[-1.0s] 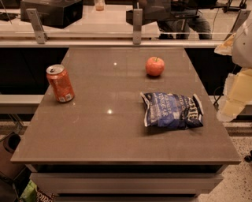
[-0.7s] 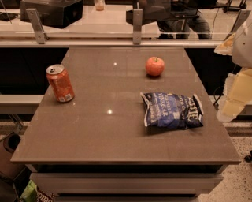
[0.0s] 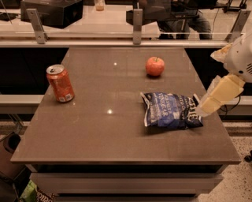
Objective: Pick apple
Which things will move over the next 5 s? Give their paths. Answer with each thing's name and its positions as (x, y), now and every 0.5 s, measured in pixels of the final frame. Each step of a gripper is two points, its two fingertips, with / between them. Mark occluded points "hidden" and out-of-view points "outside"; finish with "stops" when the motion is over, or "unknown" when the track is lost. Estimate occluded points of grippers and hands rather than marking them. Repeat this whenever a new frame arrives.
robot gripper: (199, 113)/(212, 56) (187, 106)/(209, 58) (179, 97)/(205, 55) (171, 90)/(201, 54) (163, 86)/(196, 54) (155, 83)/(186, 57) (152, 81)/(180, 58) (152, 79)/(179, 58) (151, 77)/(176, 56) (146, 75)/(170, 56) (143, 74)/(163, 60)

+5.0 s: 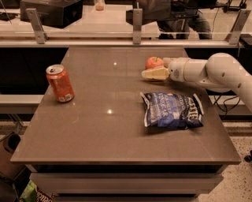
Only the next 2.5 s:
red apple: (155, 66) (154, 66) (154, 66) (153, 65) (156, 60) (158, 54)
robot gripper: (143, 74)/(163, 60) (143, 73)/(160, 60) (144, 72)/(158, 61) (144, 71)/(156, 62) (146, 66)/(159, 56) (148, 60)/(161, 50)

